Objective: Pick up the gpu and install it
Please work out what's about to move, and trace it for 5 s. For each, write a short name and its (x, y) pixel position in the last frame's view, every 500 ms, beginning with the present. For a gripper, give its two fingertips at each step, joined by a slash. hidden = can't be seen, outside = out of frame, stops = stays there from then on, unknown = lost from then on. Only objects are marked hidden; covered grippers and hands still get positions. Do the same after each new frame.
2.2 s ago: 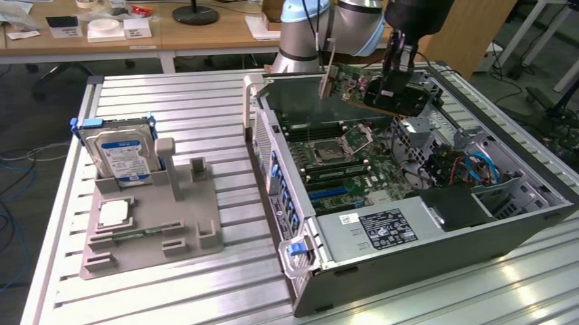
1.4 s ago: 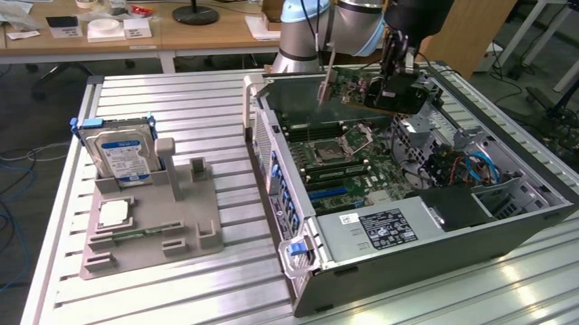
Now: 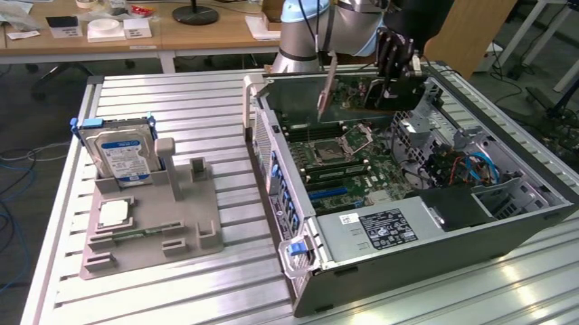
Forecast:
graphics card: (373, 92) (373, 92) (374, 93) (373, 96) (372, 99) (370, 104) (367, 108) (365, 111) (363, 114) (360, 118) (358, 123)
gripper: (378, 99)/(382, 106) (378, 99)/(382, 106) (378, 99)/(382, 107) (377, 100)/(382, 107) (375, 103)/(380, 110) (373, 107)/(378, 114) (371, 111)/(376, 118) (369, 113)/(374, 120) (365, 117)/(370, 124) (365, 120)/(370, 127) (364, 125)/(368, 132)

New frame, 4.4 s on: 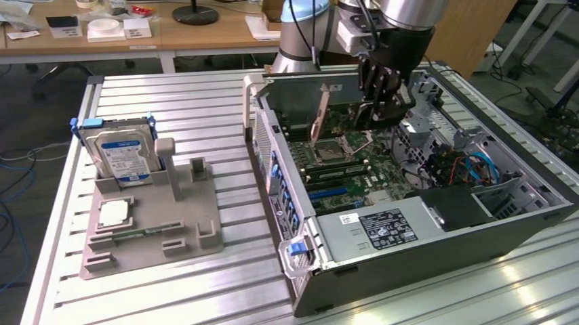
graphics card: (361, 117) (358, 122) (355, 127) (352, 132) (350, 137) (349, 142) (347, 146) (345, 149) (344, 151) stops
gripper: (365, 120)/(370, 127) (364, 124)/(368, 131) (360, 129)/(364, 136) (357, 134)/(361, 141) (356, 139)/(360, 146) (355, 143)/(359, 151) (353, 147)/(358, 155) (351, 151)/(356, 159) stops

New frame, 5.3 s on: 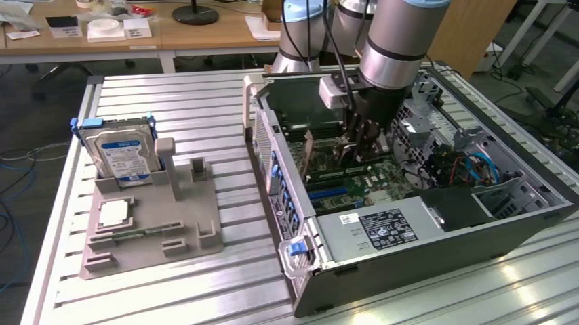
graphics card: (344, 156) (340, 159) (338, 163) (336, 166) (335, 169) (334, 172) (333, 173) (333, 174) stops
gripper: (350, 157)/(354, 165) (348, 160)/(352, 168) (346, 163)/(350, 171) (343, 166)/(347, 174) (343, 170)/(346, 177) (341, 172)/(345, 180) (341, 174)/(344, 182) (340, 176)/(344, 183) stops

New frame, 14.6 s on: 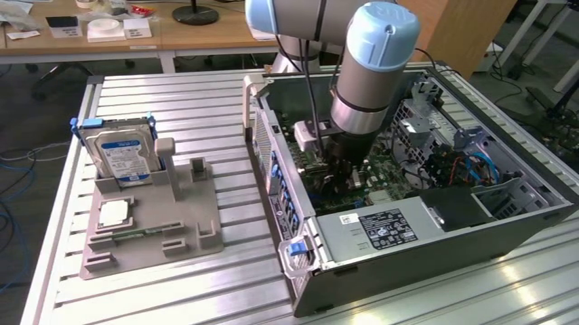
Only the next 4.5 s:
gripper: (330, 187)/(334, 195) (329, 188)/(332, 196) (329, 188)/(332, 196) (329, 185)/(333, 195) (330, 180)/(335, 191) (333, 175)/(338, 186) (335, 170)/(340, 181) (337, 166)/(342, 176) (338, 169)/(341, 174) (340, 171)/(340, 171)

